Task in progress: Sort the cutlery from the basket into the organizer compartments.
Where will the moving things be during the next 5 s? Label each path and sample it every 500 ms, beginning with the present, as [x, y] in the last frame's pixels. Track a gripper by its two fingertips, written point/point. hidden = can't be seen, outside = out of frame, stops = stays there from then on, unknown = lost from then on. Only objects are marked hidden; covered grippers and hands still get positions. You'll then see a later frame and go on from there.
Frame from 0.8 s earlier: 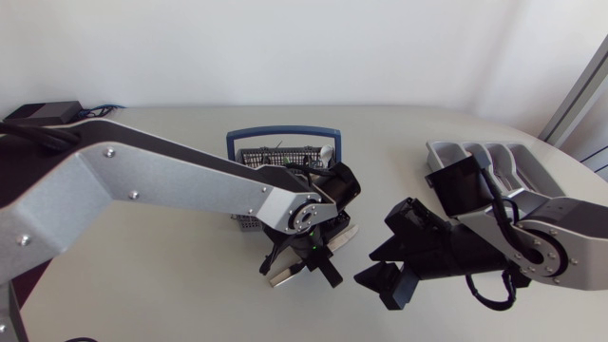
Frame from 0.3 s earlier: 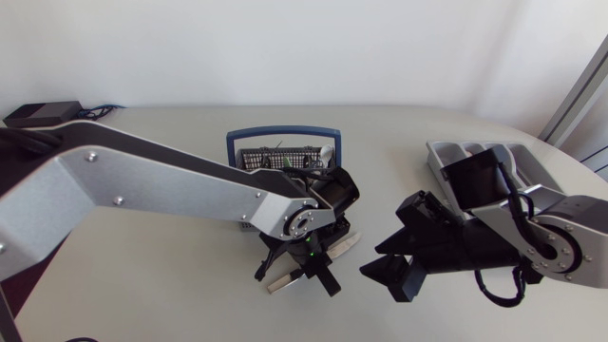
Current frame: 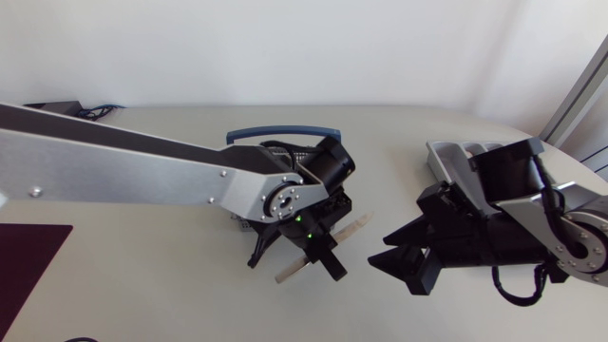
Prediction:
silver table knife: [324, 248] [350, 172] [358, 143] [365, 120] [380, 117] [452, 129] [524, 140] [553, 155] [552, 173] [541, 180] [533, 185]
robot's left gripper: [319, 252]/[320, 254] [343, 186]/[345, 187] [360, 134]/[364, 135] [361, 136]/[364, 136] [360, 132]/[371, 133] [334, 85]/[369, 90] [308, 121]/[337, 144] [294, 139]/[320, 165] [275, 148]/[300, 176] [258, 154]/[282, 182] [255, 153]/[279, 180]
robot's right gripper: [367, 264]/[384, 243] [375, 231]/[392, 214] [342, 182]/[364, 171] [343, 162]/[357, 158] [348, 164]/[349, 164] [410, 168]/[410, 168] [511, 181]/[512, 181] [551, 186]/[552, 186] [547, 198]/[548, 198] [537, 198]/[549, 197] [540, 169]/[567, 164]

